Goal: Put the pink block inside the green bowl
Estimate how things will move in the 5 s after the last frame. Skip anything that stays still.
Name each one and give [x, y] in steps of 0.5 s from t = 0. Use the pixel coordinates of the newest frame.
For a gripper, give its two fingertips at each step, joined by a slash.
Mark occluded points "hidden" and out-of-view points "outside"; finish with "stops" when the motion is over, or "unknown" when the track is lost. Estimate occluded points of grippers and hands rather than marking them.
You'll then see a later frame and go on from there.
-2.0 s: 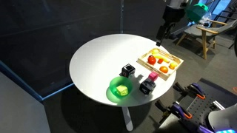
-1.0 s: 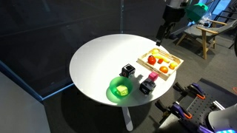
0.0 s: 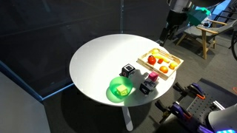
gripper: [170, 40]/[162, 46] [171, 48]/[163, 54] [173, 54]/[166, 60] [172, 54]/[165, 59] [172, 54]/[165, 59] [170, 60]/[164, 66] [167, 66]/[160, 72] [164, 69]/[158, 75] [161, 69]/[154, 74] [160, 70]/[153, 76] [159, 71]/[152, 77]

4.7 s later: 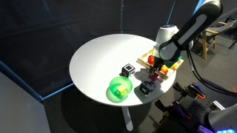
pink block: [153, 76] [153, 76] [153, 76] [154, 76] [153, 75] [152, 72] [146, 69] [140, 69] [135, 71] [132, 73] [130, 76]
gripper: [159, 71]/[152, 76] [158, 72]/[151, 77] [157, 74]/[151, 78] [156, 75]/[152, 79] [157, 74]/[153, 78] [156, 70]/[152, 73] [150, 67]/[145, 70] [143, 67]/[139, 71] [138, 68]/[135, 73] [135, 70]/[132, 75] [133, 73]/[131, 78]

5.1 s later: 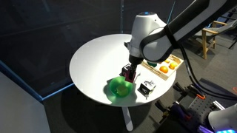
pink block: [130, 77] [129, 80] [127, 82] [126, 81] [126, 77] [127, 75] [129, 73] [131, 73] [133, 73] stops
gripper: [133, 73]/[131, 79] [131, 77]/[130, 82] [130, 78]/[128, 83] [129, 77]/[127, 83] [128, 74]/[126, 80] [128, 72]/[126, 77] [130, 70]/[127, 75] [138, 70]/[135, 74] stops

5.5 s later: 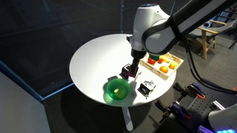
pink block: [133, 72] [128, 73] [123, 77] [119, 81] [119, 83] [120, 83] [121, 82] [121, 81] [123, 80] [125, 80] [126, 80]
green bowl: [118, 89] [118, 89] [118, 89] [118, 89] [118, 89] [118, 89] [119, 89] [119, 88] [120, 87] [122, 85] [123, 85]
yellow-green block: [120, 93] [120, 93] [120, 93] [120, 93] [120, 93] [120, 93] [120, 93] [120, 91] [121, 90] [123, 88] [123, 88]
gripper: [136, 69]/[134, 74] [131, 69]/[129, 75] [125, 73]/[123, 80] [121, 78]/[120, 84] [121, 80]/[119, 86] [122, 79]/[120, 85] [123, 78]/[121, 84] [124, 77]/[122, 83] [125, 76]/[123, 82] [127, 76]/[125, 81] [130, 75]/[128, 81]

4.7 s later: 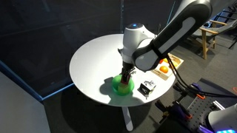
gripper: [128, 75]/[126, 81] [130, 75]/[128, 81] [129, 76]/[127, 82] [128, 77]/[126, 82] [128, 75]/[125, 84] [127, 74]/[124, 84] [129, 73]/[125, 83] [134, 70]/[127, 80] [139, 67]/[131, 76] [142, 62]/[133, 70] [144, 56]/[135, 64]

